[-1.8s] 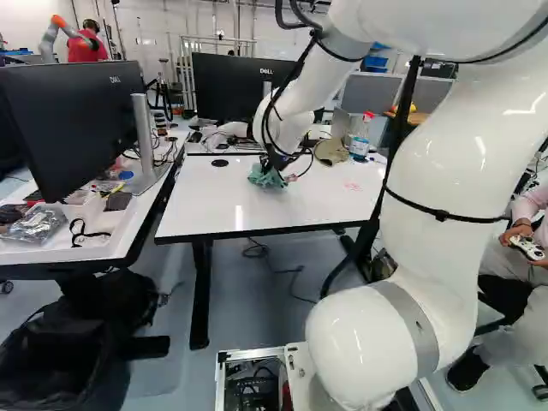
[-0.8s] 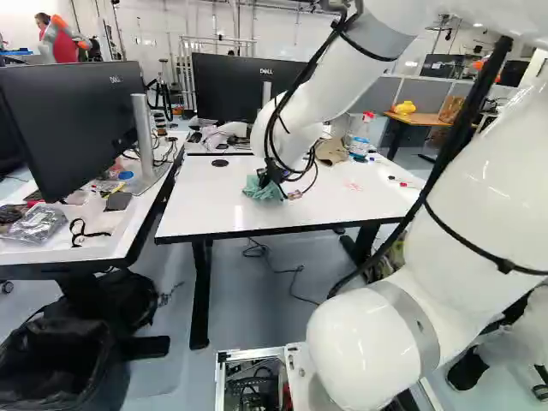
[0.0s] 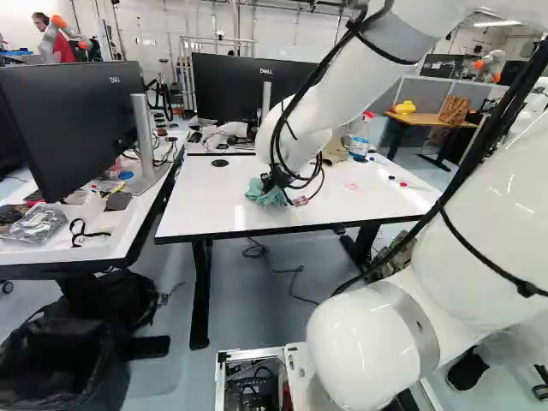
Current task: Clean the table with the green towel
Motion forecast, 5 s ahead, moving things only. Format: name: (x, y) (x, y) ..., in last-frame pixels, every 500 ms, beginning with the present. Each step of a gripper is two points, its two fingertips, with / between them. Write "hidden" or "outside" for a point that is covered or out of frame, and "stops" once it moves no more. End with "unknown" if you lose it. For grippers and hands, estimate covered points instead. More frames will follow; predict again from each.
green towel: (266, 193) (271, 182) (282, 174) (293, 166) (306, 162) (318, 162) (330, 162) (342, 162) (355, 163) (358, 164) (357, 170)
robot's right gripper: (266, 195)/(272, 194) (271, 185)/(277, 184) (280, 170)/(286, 170) (292, 165)/(297, 165) (303, 163)/(309, 163) (316, 162)/(321, 163) (328, 162)/(333, 163) (339, 163)/(345, 163) (351, 163)/(357, 164) (355, 163)/(361, 164) (353, 169)/(359, 170)

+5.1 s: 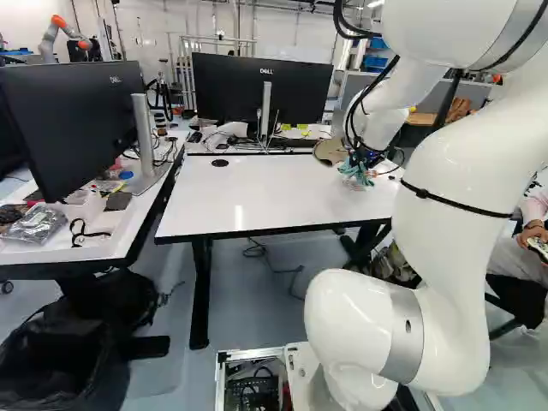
green towel: (356, 171) (354, 179) (354, 181) (354, 183) (354, 185) (358, 185) (360, 182) (352, 178) (345, 177) (345, 182) (353, 185)
robot's right gripper: (353, 171)/(358, 172) (351, 179)/(356, 180) (350, 181)/(355, 182) (349, 185)/(355, 186) (349, 187)/(354, 188) (354, 188)/(360, 189) (357, 184)/(362, 185) (348, 178)/(353, 179) (339, 178)/(344, 179) (340, 184)/(346, 185) (350, 188)/(355, 189)

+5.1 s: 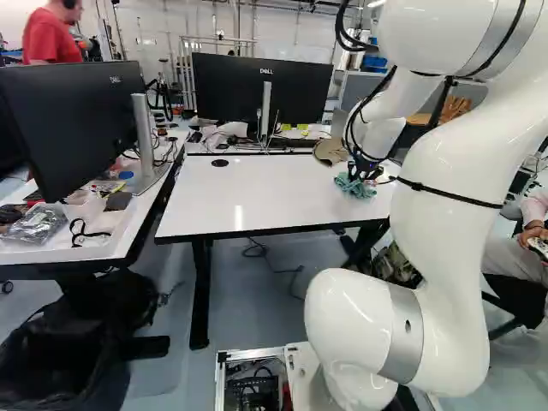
green towel: (355, 186) (360, 182) (353, 177) (346, 176) (342, 180) (346, 183) (351, 183) (347, 180) (339, 178) (333, 183) (332, 185)
robot's right gripper: (352, 188)/(357, 189) (358, 184)/(363, 185) (351, 178)/(355, 179) (341, 177)/(346, 178) (337, 182)/(342, 183) (343, 186)/(348, 187) (348, 186)/(353, 187) (344, 180)/(350, 181) (337, 178)/(342, 179) (332, 183)/(337, 184) (330, 186)/(336, 187)

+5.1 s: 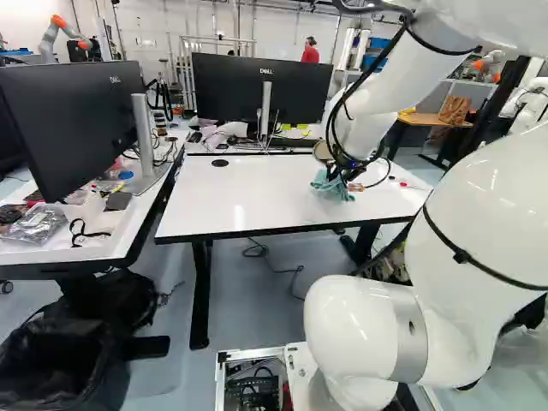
green towel: (331, 185) (331, 173) (332, 165) (334, 159) (337, 161) (335, 168) (334, 174) (334, 177) (335, 178) (335, 179) (340, 182)
robot's right gripper: (330, 186)/(336, 186) (330, 173)/(336, 174) (330, 164)/(336, 164) (332, 159)/(337, 160) (336, 160)/(341, 161) (334, 168)/(339, 169) (332, 175)/(337, 176) (332, 178)/(337, 178) (332, 181)/(337, 182) (332, 181)/(337, 182) (337, 185)/(342, 186)

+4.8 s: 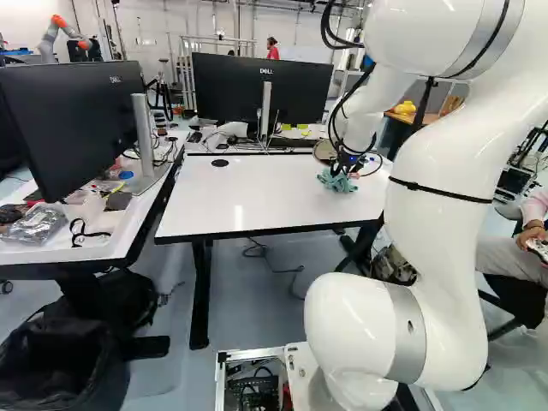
green towel: (337, 181) (345, 183) (354, 182) (356, 178) (351, 175) (346, 176) (345, 181) (347, 187) (354, 187) (348, 181) (340, 177)
robot's right gripper: (334, 183)/(339, 184) (343, 186)/(348, 187) (352, 184)/(357, 185) (355, 180)/(360, 181) (348, 175)/(353, 176) (342, 177)/(346, 178) (340, 182)/(345, 183) (343, 189)/(348, 190) (351, 189)/(356, 190) (345, 182)/(350, 183) (335, 180)/(340, 180)

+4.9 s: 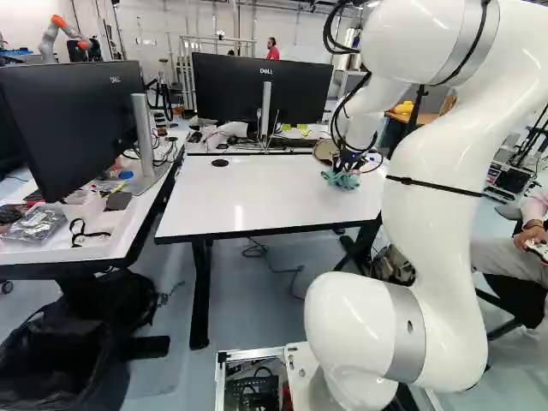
green towel: (341, 178) (337, 174) (333, 171) (330, 175) (328, 177) (331, 174) (335, 163) (341, 160) (342, 165) (341, 171) (341, 174)
robot's right gripper: (336, 180)/(341, 181) (336, 176)/(341, 177) (331, 171)/(337, 172) (325, 175)/(331, 176) (326, 179)/(332, 180) (327, 173)/(333, 174) (332, 162)/(338, 163) (339, 159)/(345, 160) (340, 164)/(345, 165) (339, 172)/(344, 172) (338, 178)/(343, 179)

